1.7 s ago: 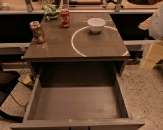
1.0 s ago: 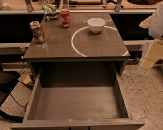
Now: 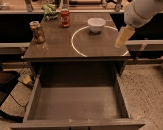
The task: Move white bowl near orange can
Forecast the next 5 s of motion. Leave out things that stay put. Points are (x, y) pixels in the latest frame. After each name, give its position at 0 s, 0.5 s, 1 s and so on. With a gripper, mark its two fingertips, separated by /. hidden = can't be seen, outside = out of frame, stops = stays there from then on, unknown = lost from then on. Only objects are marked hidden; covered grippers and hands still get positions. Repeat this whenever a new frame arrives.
robot gripper: (117, 47)/(124, 10) (111, 45)/(122, 9) (106, 43)/(120, 8) (101, 41)/(117, 7) (99, 39)/(113, 7) (98, 37)/(109, 7) (97, 36)/(104, 7) (96, 37)/(101, 9) (96, 38)/(99, 12) (96, 35)/(98, 17) (96, 32)/(97, 22)

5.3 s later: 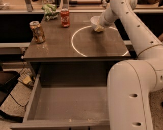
white bowl: (99, 23) (98, 23) (101, 21) (104, 17) (101, 13) (93, 10) (81, 11) (69, 17) (58, 24) (55, 35) (53, 39)
robot gripper: (96, 30)/(96, 25) (95, 31)/(96, 25) (98, 29)/(99, 23) (100, 26)/(101, 19) (98, 22)/(99, 15) (91, 20)/(91, 13) (82, 22)/(81, 14) (71, 28)/(70, 20) (63, 35)/(61, 26) (61, 44)/(59, 36) (60, 49)/(57, 41)

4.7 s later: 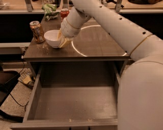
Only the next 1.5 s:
robot gripper: (60, 47)/(58, 40) (59, 49)/(57, 42) (59, 51)/(56, 44) (59, 53)/(55, 45)

